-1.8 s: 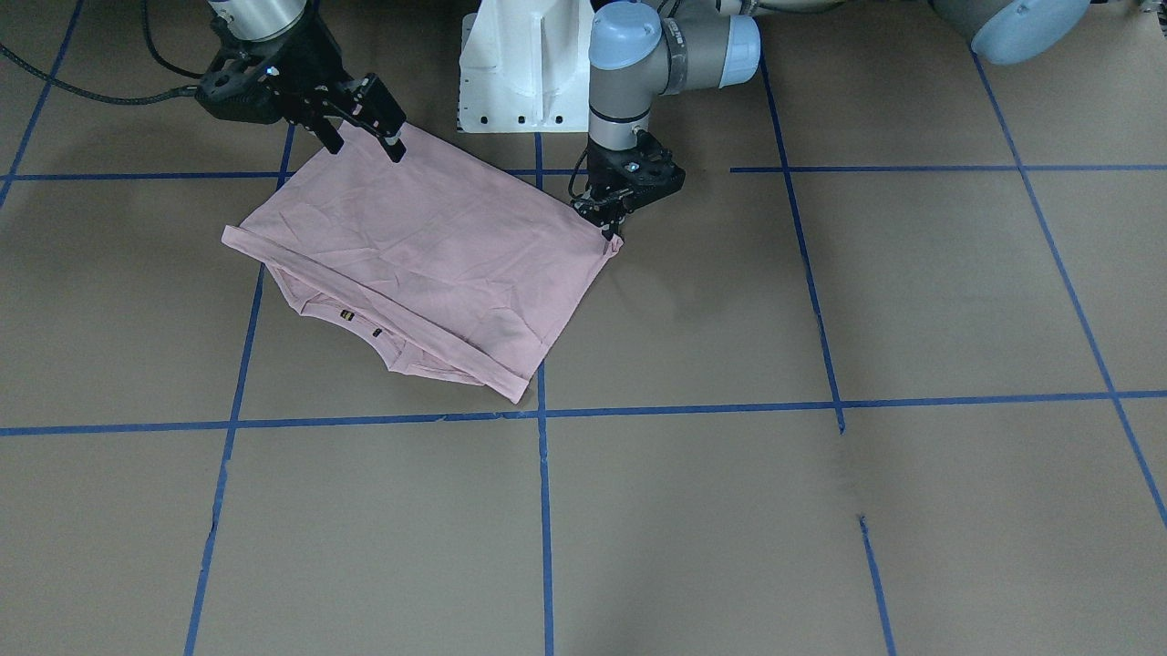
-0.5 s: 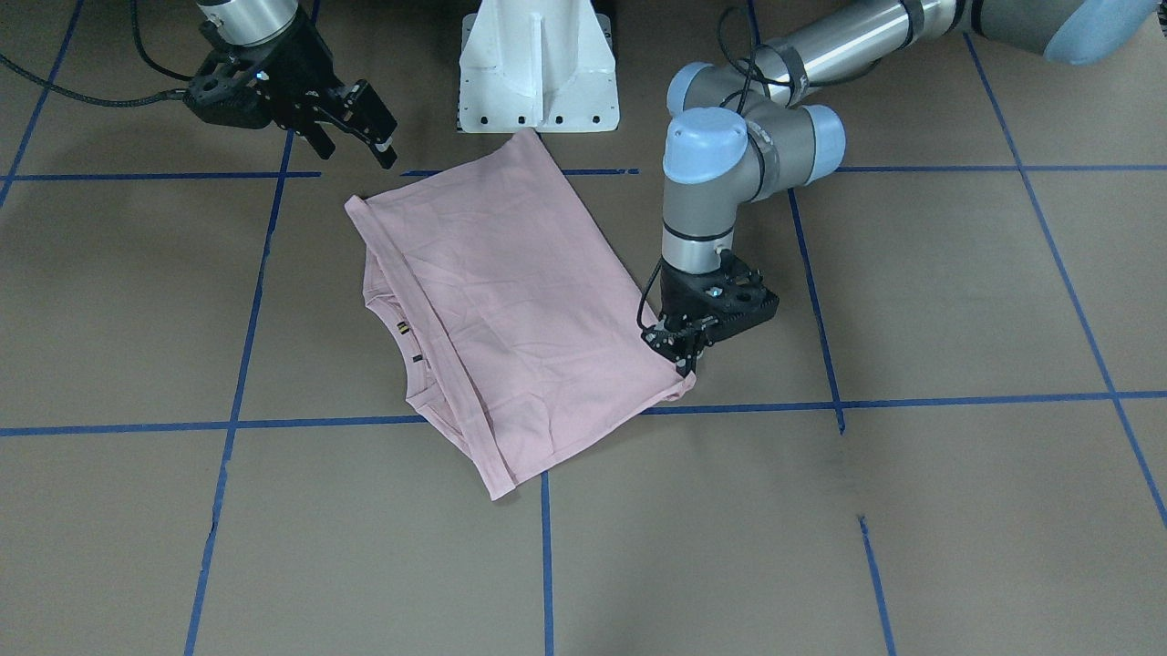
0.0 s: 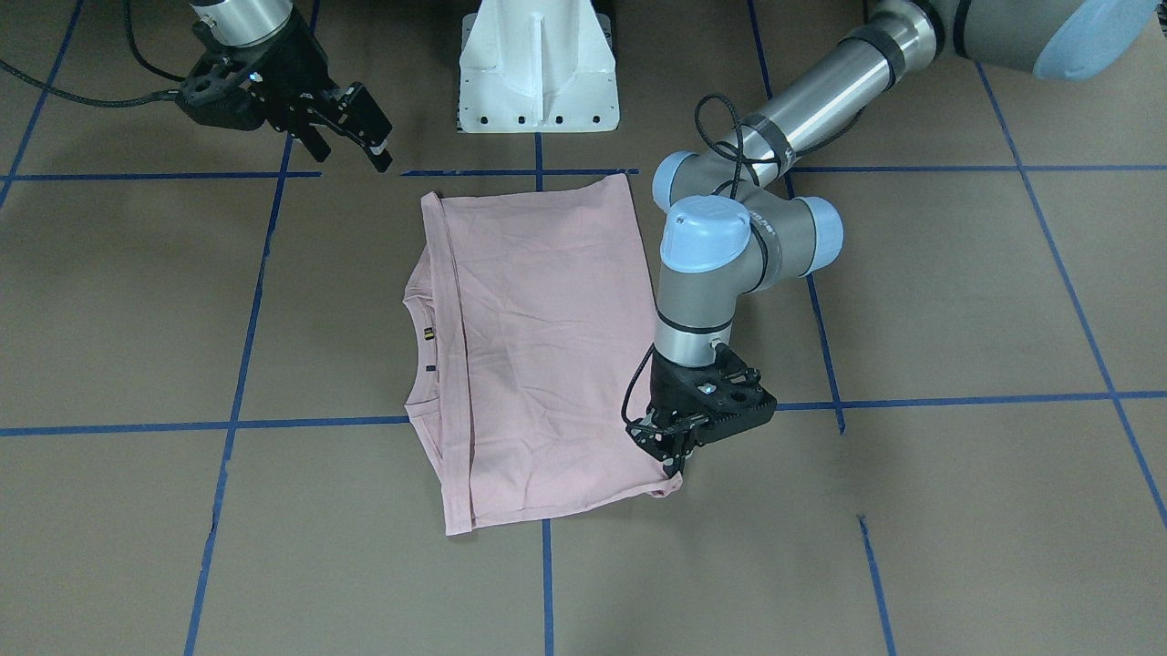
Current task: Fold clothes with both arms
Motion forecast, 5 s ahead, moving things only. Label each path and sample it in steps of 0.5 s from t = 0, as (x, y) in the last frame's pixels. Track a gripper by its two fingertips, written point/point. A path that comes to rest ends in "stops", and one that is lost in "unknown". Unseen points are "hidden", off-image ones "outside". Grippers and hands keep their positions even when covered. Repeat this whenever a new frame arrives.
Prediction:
pink shirt: (538, 354) (543, 363) (549, 373) (554, 383) stops
robot's left gripper: (672, 475)/(672, 476) (670, 526)/(669, 526) (724, 543)/(693, 553) (740, 426)/(679, 438) (703, 262)/(648, 283) (681, 209)/(638, 236) (670, 213)/(629, 241) (669, 212)/(629, 240) (667, 213)/(630, 239) (657, 221)/(638, 235) (649, 222)/(642, 227)
robot's right gripper: (387, 169)/(329, 161) (384, 176)/(327, 167) (380, 187)/(323, 177) (380, 190)/(322, 180) (383, 187)/(322, 182) (394, 190)/(332, 186) stops

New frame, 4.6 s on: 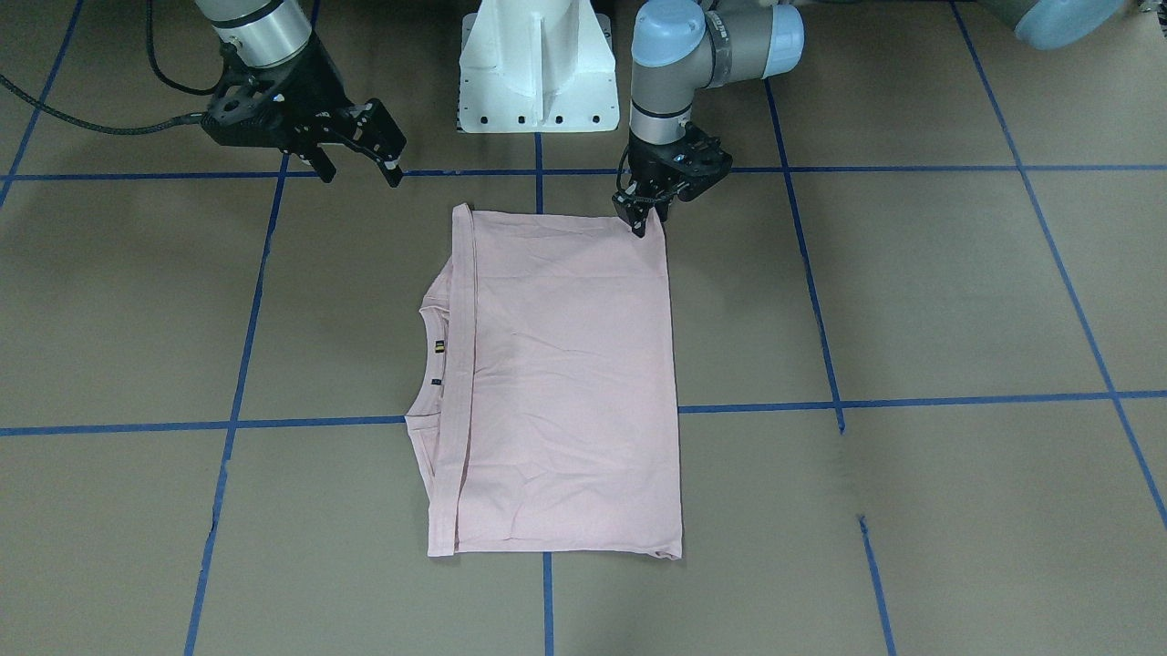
pink shirt: (554, 383) (554, 382) (554, 381) (554, 381) (554, 381) (554, 381) (554, 381) (554, 381) (552, 378) (550, 371) (549, 354)
robot's left gripper: (653, 223)/(640, 232) (645, 222)/(644, 223) (639, 213)/(637, 213) (635, 210)/(634, 211) (636, 212)/(635, 212) (636, 213)/(635, 214) (637, 214)/(636, 214) (637, 214)/(636, 214) (637, 213)/(636, 214) (637, 214)/(636, 215) (636, 204)/(635, 205)
robot's right gripper: (398, 184)/(336, 182) (399, 184)/(336, 181) (399, 187)/(337, 183) (431, 196)/(375, 182) (472, 222)/(420, 202) (493, 245)/(444, 222) (496, 245)/(447, 222) (493, 242)/(448, 221) (480, 239)/(462, 230) (473, 235)/(470, 234) (474, 229)/(470, 227)

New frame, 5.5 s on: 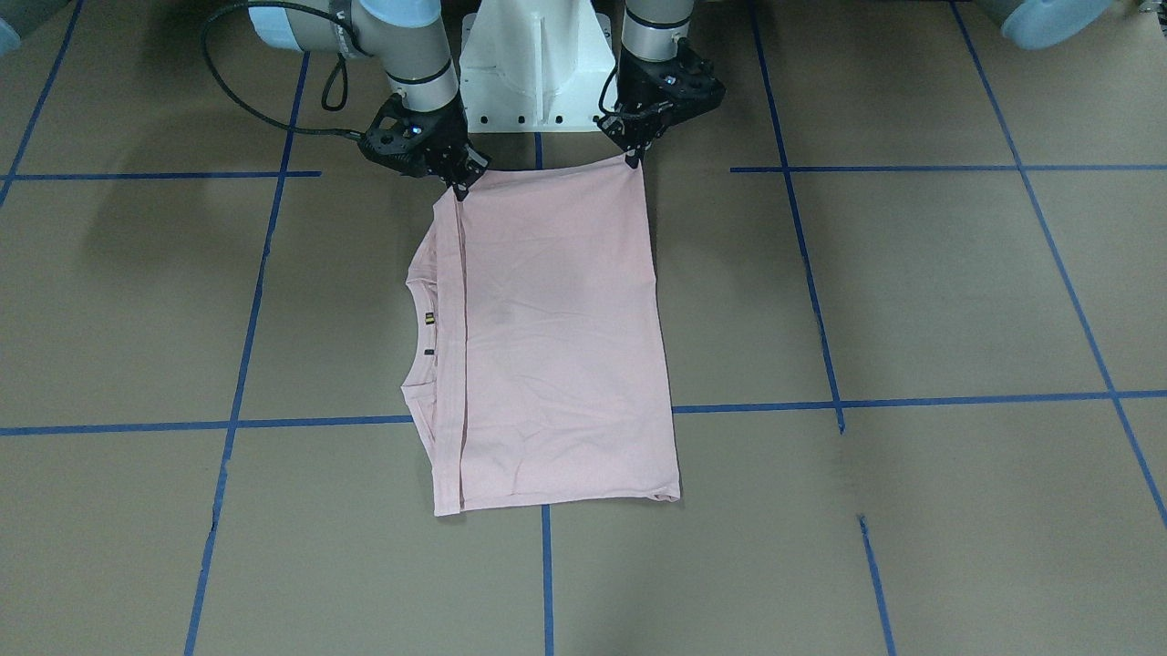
pink shirt: (547, 339) (545, 328) (543, 317) (542, 306) (542, 334) (537, 375) (532, 394) stops
robot's left gripper: (633, 167)/(631, 167) (624, 122)/(623, 123) (626, 140)/(625, 141) (624, 180)/(623, 180) (641, 248)/(640, 249) (675, 375)/(673, 376) (722, 397)/(675, 419) (748, 397)/(691, 418) (893, 392)/(824, 399) (1076, 364)/(995, 358) outside/(1150, 297)
robot's right gripper: (463, 200)/(460, 199) (470, 145)/(466, 144) (462, 173)/(458, 172) (467, 205)/(463, 204) (466, 260)/(462, 259) (474, 405)/(470, 403) (450, 505)/(413, 485) (389, 544)/(327, 516) (202, 488)/(120, 479) outside outside

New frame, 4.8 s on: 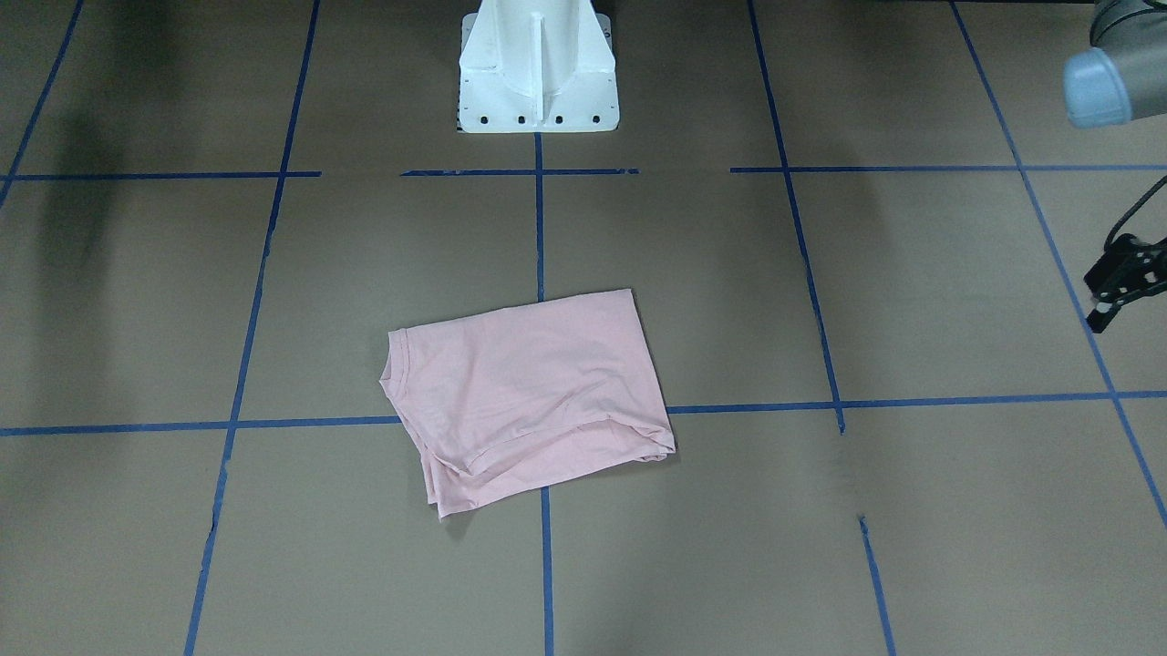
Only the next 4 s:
robot's left gripper: outside/(1094, 329) outside/(1163, 277) outside/(1165, 269) outside outside outside stops

